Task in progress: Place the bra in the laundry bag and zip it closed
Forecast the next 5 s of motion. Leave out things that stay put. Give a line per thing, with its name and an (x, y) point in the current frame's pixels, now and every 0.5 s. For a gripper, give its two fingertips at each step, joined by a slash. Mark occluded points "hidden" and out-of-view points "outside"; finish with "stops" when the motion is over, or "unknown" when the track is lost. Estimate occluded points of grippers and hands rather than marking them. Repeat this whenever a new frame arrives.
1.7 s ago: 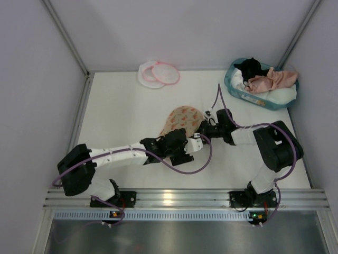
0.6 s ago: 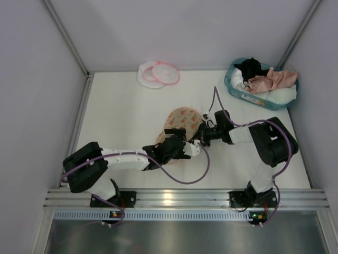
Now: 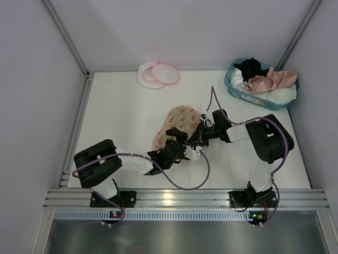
robot's left gripper: (176, 128)/(178, 144) (177, 138)/(179, 156) (175, 141)/(178, 158) (174, 136)/(179, 152) (175, 133)/(179, 149) (173, 134)/(181, 150) (175, 140)/(180, 157) (174, 146)/(177, 162) (172, 137)/(178, 151) stops
robot's right gripper: (185, 145)/(185, 145) (185, 146)/(185, 146) (185, 146)/(185, 146) (184, 145)/(184, 145) (184, 144)/(184, 144) (182, 149)/(183, 149) (181, 150)/(181, 150) (180, 149)/(180, 149) (180, 149)/(180, 149) (178, 147)/(185, 153) (184, 140)/(187, 143)

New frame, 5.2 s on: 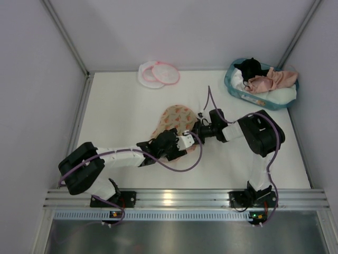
robot's left gripper: (171, 137)/(177, 151) (169, 130)/(172, 145) (172, 125)/(175, 140) (168, 133)/(171, 150) (164, 141)/(167, 158) (171, 146)/(172, 157) (187, 146)/(186, 150) (186, 149)/(185, 153) (185, 150)/(183, 155) (182, 152)/(182, 152) (180, 156)/(180, 156)

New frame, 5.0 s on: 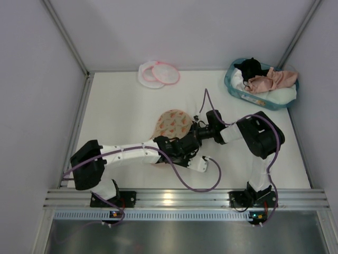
carrot-print laundry bag: (170, 138) (170, 138) (169, 138) (167, 139) (165, 139) (164, 139) (163, 138) (163, 137) (164, 136) (164, 132) (163, 128)
robot's left gripper: (180, 157)/(180, 157) (173, 169)/(173, 169) (168, 173)/(168, 173) (184, 174)/(184, 174) (192, 166)/(192, 166) (191, 166)/(191, 166) (189, 165)/(189, 170) (166, 133)/(172, 140) (165, 141)/(171, 142) (168, 139)/(174, 139) (156, 124)/(165, 135)
robot's right gripper: (179, 144)/(179, 144) (182, 143)/(182, 143) (182, 142)/(182, 142) (185, 129)/(194, 135) (192, 153)/(198, 157) (188, 153)/(188, 153) (187, 149)/(187, 149) (184, 144)/(189, 148) (189, 148)/(197, 152) (184, 143)/(185, 144) (181, 139)/(181, 139)

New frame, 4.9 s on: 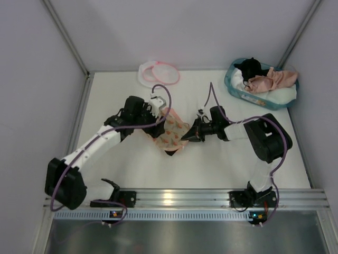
carrot-print laundry bag: (163, 128) (160, 128) (159, 129) (159, 129) (157, 130) (156, 132) (154, 135) (152, 138) (152, 137) (154, 135) (154, 134)
robot's left gripper: (155, 123)/(165, 132) (163, 135)/(168, 151) (164, 134)/(169, 149) (166, 132)/(171, 148) (165, 126)/(171, 141) (167, 129)/(170, 143) (168, 131)/(171, 146) (167, 142)/(170, 159) (165, 148)/(165, 165) (185, 150)/(181, 159) (195, 154)/(189, 162)
robot's right gripper: (182, 140)/(182, 140) (180, 138)/(180, 138) (180, 140)/(180, 140) (180, 139)/(180, 139) (176, 141)/(176, 141) (175, 140)/(175, 140) (174, 144)/(174, 144) stops

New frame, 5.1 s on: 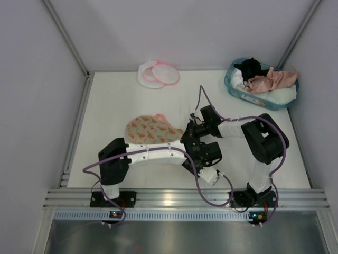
carrot-print laundry bag: (154, 133) (155, 133) (155, 133) (155, 135) (156, 138) (157, 143) (157, 142) (154, 145) (153, 147) (154, 146) (159, 140)
robot's left gripper: (192, 154)/(186, 162) (185, 152)/(179, 159) (180, 153)/(180, 153) (181, 157)/(181, 157) (178, 167)/(178, 167) (184, 161)/(184, 161) (189, 154)/(189, 154) (188, 156)/(188, 156) (181, 169)/(181, 169) (178, 169)/(178, 171) (164, 133)/(168, 143)
robot's right gripper: (177, 145)/(177, 145) (178, 145)/(178, 145) (178, 145)/(178, 145) (179, 145)/(179, 145) (180, 146)/(180, 146) (183, 130)/(191, 135) (179, 143)/(183, 148) (180, 147)/(180, 147) (182, 151)/(182, 151) (182, 152)/(182, 152) (186, 139)/(188, 140)

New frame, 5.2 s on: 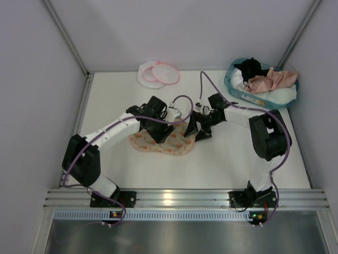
carrot-print laundry bag: (162, 138) (160, 135) (127, 105) (115, 87) stops
pink-rimmed white mesh bag: (158, 75) (158, 75) (158, 75) (158, 75) (159, 75) (160, 75) (162, 76) (176, 95) (183, 116) (182, 126) (182, 129)
robot's left gripper: (158, 134)/(164, 142) (157, 138)/(163, 142) (119, 109)/(127, 112) (110, 85)/(118, 90) (117, 76)/(129, 84) (161, 77)/(169, 88) (157, 87)/(161, 92) (167, 101)/(167, 101) (175, 131)/(175, 131) (175, 139)/(175, 139) (176, 141)/(176, 141)
robot's right gripper: (185, 136)/(194, 140) (211, 116)/(223, 120) (217, 121)/(229, 125) (218, 121)/(230, 125) (219, 120)/(230, 125) (219, 120)/(230, 124) (219, 120)/(230, 125) (224, 117)/(235, 122) (223, 123)/(234, 117) (207, 152)/(212, 138) (200, 150)/(202, 140)

